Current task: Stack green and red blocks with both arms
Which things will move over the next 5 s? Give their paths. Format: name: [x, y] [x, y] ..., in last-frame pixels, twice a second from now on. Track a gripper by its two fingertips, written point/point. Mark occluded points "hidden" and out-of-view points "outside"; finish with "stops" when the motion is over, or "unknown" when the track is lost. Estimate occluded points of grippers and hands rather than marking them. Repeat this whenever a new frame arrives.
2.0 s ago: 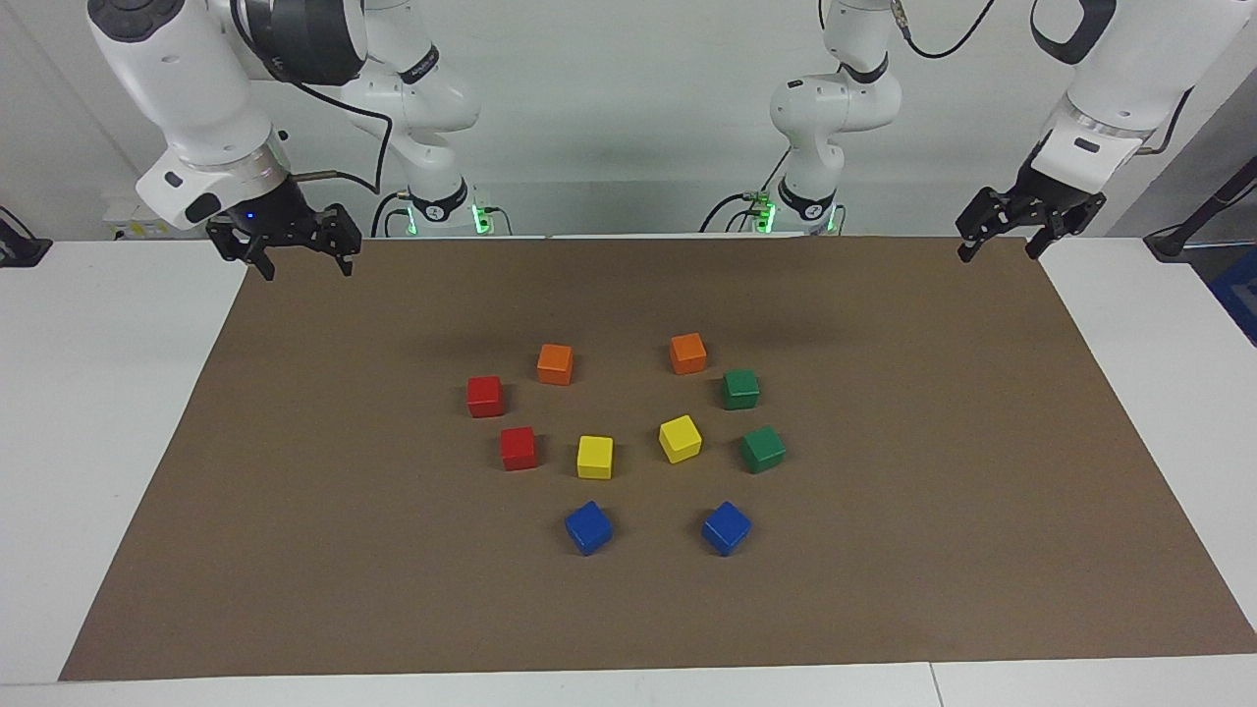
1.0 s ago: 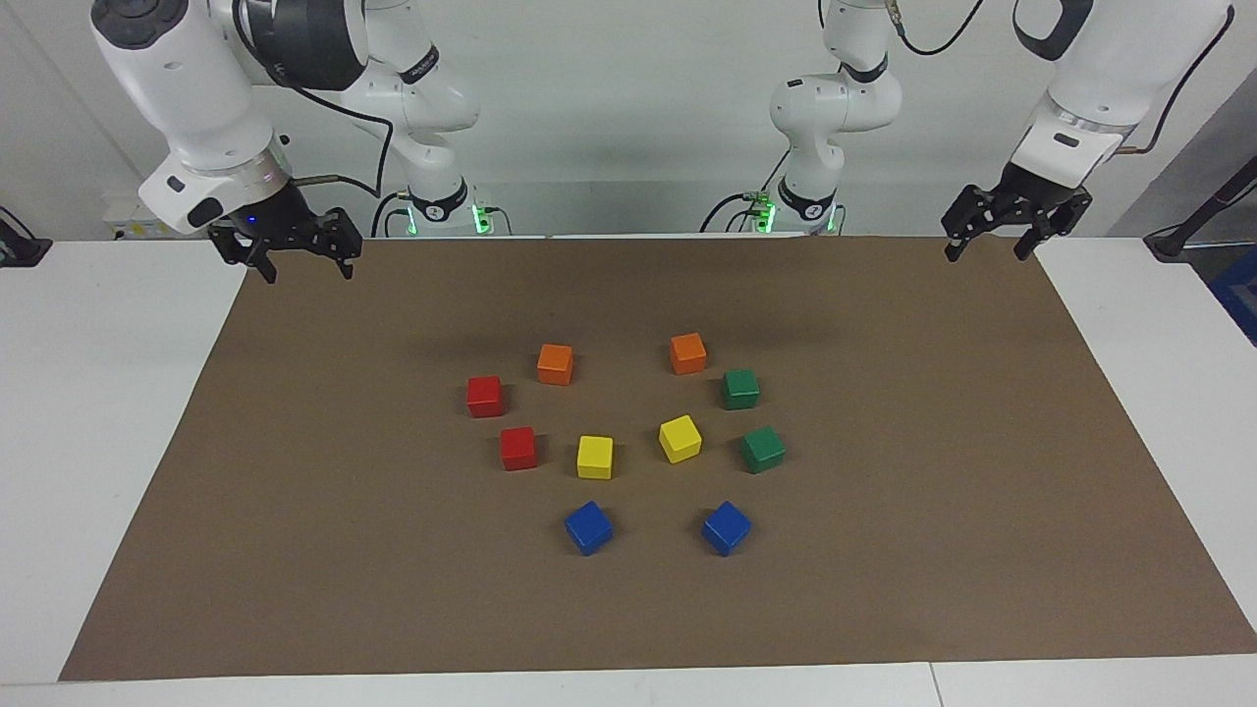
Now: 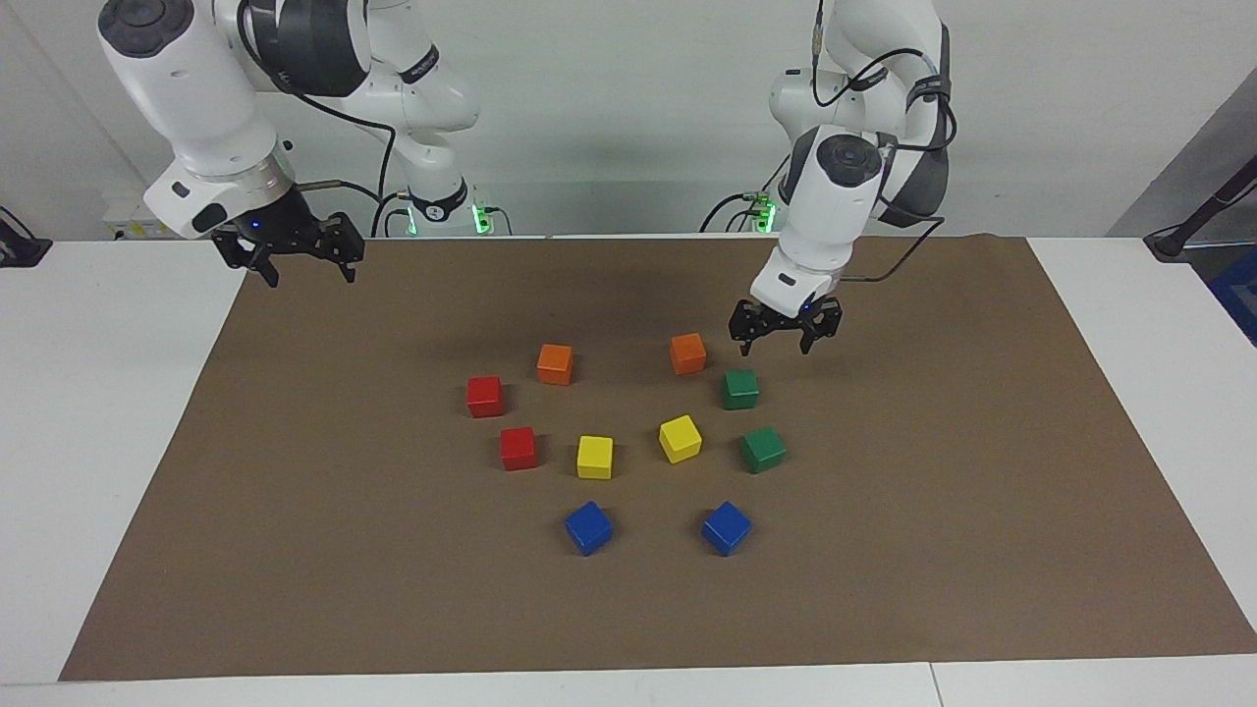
red block: [485, 397] [485, 397] [485, 397] [485, 397] [485, 397] [481, 395] [385, 402] [345, 414] [343, 424] stops
green block: [738, 389] [738, 389] [738, 389] [738, 389] [738, 389] [772, 393] [921, 372] [974, 368] [966, 377] stops
robot's left gripper: [748, 353]/[803, 351] [726, 365]/[778, 361] [719, 389]/[768, 382] [713, 401]/[761, 394] [722, 403]/[750, 399] [749, 406]/[777, 401] [912, 382]/[942, 378] [964, 375]/[992, 372] [947, 387]/[974, 384] [944, 392]/[971, 391] [944, 390]/[986, 392]
robot's right gripper: [277, 280]/[348, 277] [352, 300]/[420, 299] [423, 352]/[483, 350] [452, 394]/[508, 391] [461, 405]/[514, 401] [470, 410]/[501, 408] [360, 412]/[396, 407] [331, 430]/[365, 429] [329, 436]/[363, 435] stops

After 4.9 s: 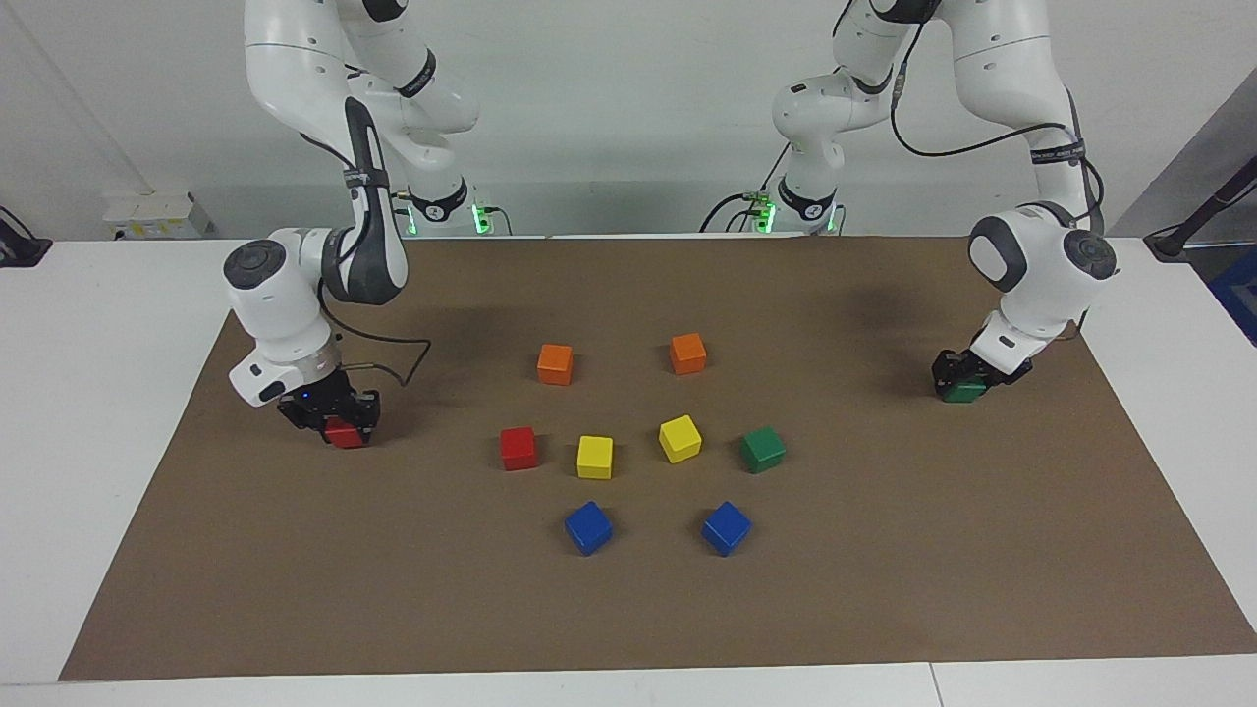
red block: [519, 448] [519, 448] [519, 448] [519, 448] [519, 448] [519, 448] [519, 448] [518, 448] [496, 438] [371, 383] [305, 391]
green block: [762, 450] [762, 450] [762, 450] [762, 450] [762, 450] [762, 450] [763, 450] [782, 444] [912, 392] [1004, 364] [993, 368]
robot's left gripper: [943, 391]/[979, 392] [973, 383]/[1030, 387] [858, 405]/[913, 393] [801, 447]/[848, 425] [769, 476]/[812, 451] [743, 469]/[786, 445] [749, 465]/[774, 451] [760, 464]/[785, 450] [898, 398]/[930, 391] [1003, 370]/[1036, 370] [973, 375]/[1004, 375]
robot's right gripper: [331, 440]/[364, 439] [324, 439]/[358, 439] [312, 436]/[369, 434] [296, 403]/[358, 400] [408, 382]/[474, 380] [457, 423]/[517, 424] [490, 435]/[547, 435] [496, 444]/[547, 443] [491, 445]/[523, 445] [327, 367]/[364, 364] [289, 394]/[324, 393]

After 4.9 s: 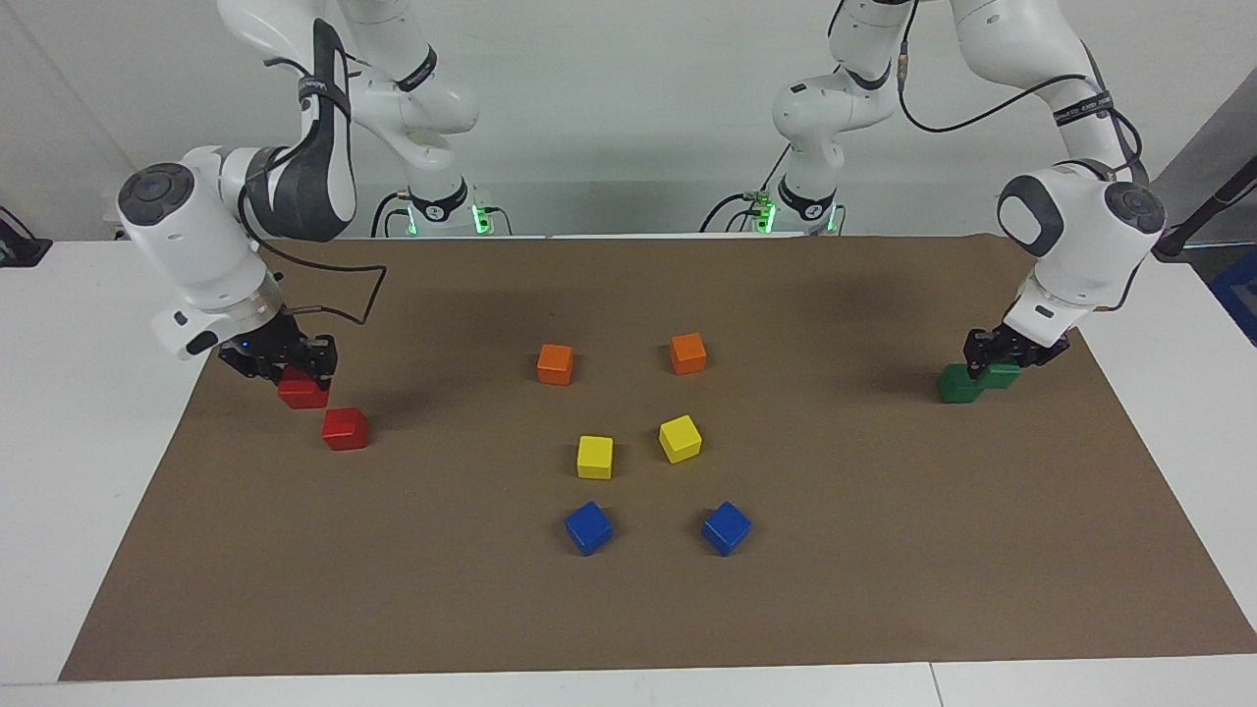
red block: [301, 387] [314, 402] [324, 410] stops
robot's left gripper: [977, 375]/[1008, 375] [967, 376]/[997, 376] [963, 376]/[993, 375] [957, 374]/[999, 375] [963, 371]/[1016, 373] [1014, 339]/[1076, 341] [1006, 301]/[1070, 299] [1007, 272]/[1073, 271] [984, 272]/[1050, 273] [979, 269]/[1045, 270] [980, 262]/[1046, 264]
robot's right gripper: [287, 386]/[323, 385] [296, 404]/[331, 403] [312, 414]/[346, 413] [316, 418]/[350, 416] [318, 418]/[352, 416] [316, 418]/[350, 416] [316, 418]/[350, 416] [312, 417]/[354, 414] [304, 415]/[360, 411] [281, 369]/[347, 364] [276, 281]/[345, 274]

